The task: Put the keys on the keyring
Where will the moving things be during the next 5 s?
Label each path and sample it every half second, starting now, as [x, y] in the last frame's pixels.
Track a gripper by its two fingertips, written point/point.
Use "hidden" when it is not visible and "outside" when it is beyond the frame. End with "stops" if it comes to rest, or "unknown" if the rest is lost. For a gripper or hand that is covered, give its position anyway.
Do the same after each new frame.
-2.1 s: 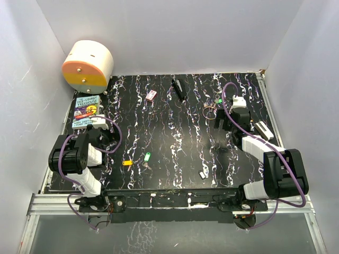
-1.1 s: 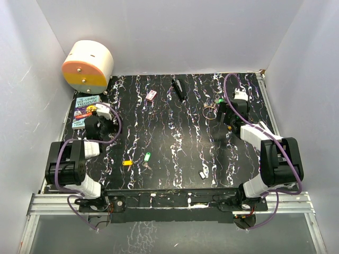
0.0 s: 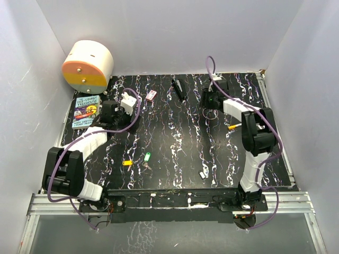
large keyring with keys: [211, 112] [212, 112] [213, 112] [213, 113] [213, 114] [204, 117] [202, 117] [201, 117] [194, 115] [187, 114] [184, 112]
robot's right gripper: [200, 105]/[206, 105] [197, 113]/[203, 112] [203, 114]/[210, 113] [206, 114]/[211, 113] [205, 114]/[206, 114] [190, 115]/[190, 115] [198, 103]/[200, 103] [202, 118]/[206, 119] [202, 116]/[205, 117] [202, 116]/[202, 116] [185, 94]/[185, 94]

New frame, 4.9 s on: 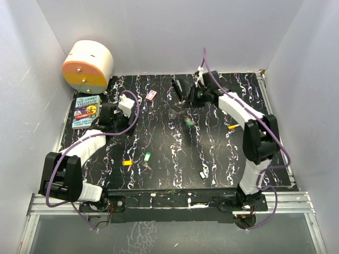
large keyring with keys: [182, 112] [192, 112] [192, 117] [192, 122] stops
robot's right gripper: [185, 105]/[185, 105] [194, 120]/[194, 120] [196, 117]/[197, 117] [200, 123]/[207, 124] [198, 122]/[202, 123] [200, 126]/[203, 126] [192, 130]/[197, 131] [193, 129]/[197, 131] [208, 122]/[210, 123] [195, 115]/[197, 116] [186, 114]/[188, 113]

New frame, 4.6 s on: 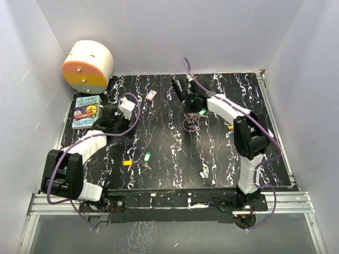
large keyring with keys: [193, 122] [193, 122] [193, 122] [193, 122] [193, 121] [191, 105] [197, 108] [200, 114] [197, 124] [201, 128] [202, 128]
robot's left gripper: [121, 123]/[135, 130] [121, 122]/[134, 129] [123, 124]/[136, 132] [126, 128]/[137, 136] [140, 142]/[146, 153] [139, 150]/[144, 159] [143, 157]/[146, 165] [144, 158]/[147, 165] [145, 161]/[146, 165] stops
robot's right gripper: [186, 112]/[188, 112] [186, 114]/[189, 113] [184, 115]/[188, 114] [185, 115]/[186, 115] [188, 115]/[188, 115] [194, 95]/[195, 95] [202, 95]/[203, 95] [203, 99]/[204, 99] [202, 105]/[202, 104] [201, 114]/[202, 114] [201, 116]/[201, 116]

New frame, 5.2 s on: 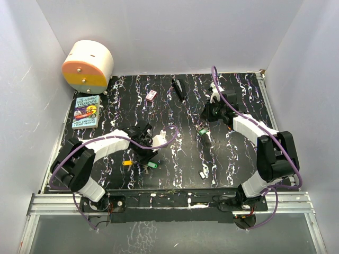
large keyring with keys: [202, 128] [201, 130] [199, 132] [198, 128] [206, 121] [198, 125] [193, 126] [193, 131] [203, 127] [206, 125] [188, 133]
key with green tag: [150, 166] [150, 166] [150, 166] [151, 165] [153, 162] [153, 161] [152, 158] [151, 156] [149, 149] [147, 145] [147, 144]
robot's left gripper: [146, 162]/[147, 164] [147, 163]/[147, 163] [147, 163]/[147, 163] [148, 162]/[148, 162] [152, 156]/[152, 156] [151, 155]/[151, 155] [150, 153]/[150, 153] [150, 152]/[150, 152] [145, 142]/[145, 142] stops
robot's right gripper: [201, 116]/[201, 116] [200, 117]/[200, 117] [199, 120]/[200, 120] [200, 115]/[200, 115] [208, 106]/[208, 105] [191, 128]/[191, 128] [187, 129]/[188, 129] [200, 114]/[200, 114] [205, 112]/[205, 112] [209, 102]/[209, 102] [180, 121]/[180, 121]

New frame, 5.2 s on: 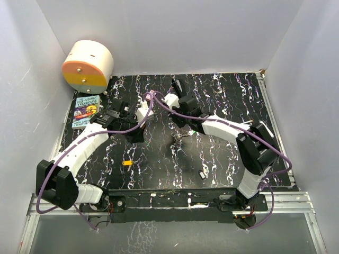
large keyring with keys: [180, 135] [172, 137] [167, 134] [168, 134] [168, 133] [169, 133] [169, 132] [175, 130] [185, 141] [178, 149] [165, 147]
key with green tag: [147, 144] [145, 143] [143, 143] [137, 137] [134, 134] [133, 133] [133, 132] [144, 130] [150, 142] [155, 140] [156, 138]
robot's left gripper: [144, 140]/[144, 140] [142, 140]/[142, 140] [141, 140]/[141, 140] [133, 133]/[133, 133] [130, 131]/[130, 131] [130, 130]/[130, 130] [130, 130]/[130, 130] [140, 126]/[140, 126] [145, 138]/[145, 138] [150, 138]/[150, 138] [152, 135]/[152, 135]
robot's right gripper: [173, 120]/[174, 119] [164, 125]/[164, 125] [155, 121]/[157, 119] [159, 118]/[163, 115] [156, 120]/[161, 117] [160, 125]/[163, 123] [161, 124]/[162, 124] [172, 118]/[172, 117] [171, 123]/[171, 123] [166, 133]/[166, 132] [162, 139]/[162, 138]

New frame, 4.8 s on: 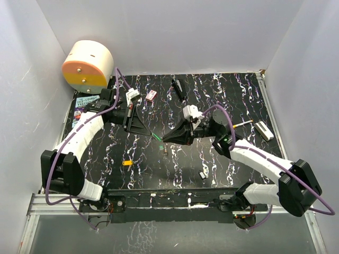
large keyring with keys: [165, 148] [166, 145] [168, 142] [168, 142] [165, 147] [165, 154] [162, 157] [155, 161] [156, 158] stops
key with green tag: [156, 137] [157, 141] [159, 146] [161, 150] [162, 153] [162, 153] [159, 156] [157, 157] stops
robot's left gripper: [151, 134]/[151, 134] [152, 141]/[152, 141] [153, 144]/[153, 144] [155, 150]/[155, 150] stops
robot's right gripper: [163, 139]/[163, 139] [161, 136]/[161, 135] [161, 137]/[161, 136] [159, 135]/[159, 135] [158, 143]/[157, 142] [158, 146]/[158, 145] [156, 151]/[156, 150] [155, 150]/[155, 149] [155, 148]/[155, 147] [154, 146]/[154, 145] [158, 147]/[158, 147]

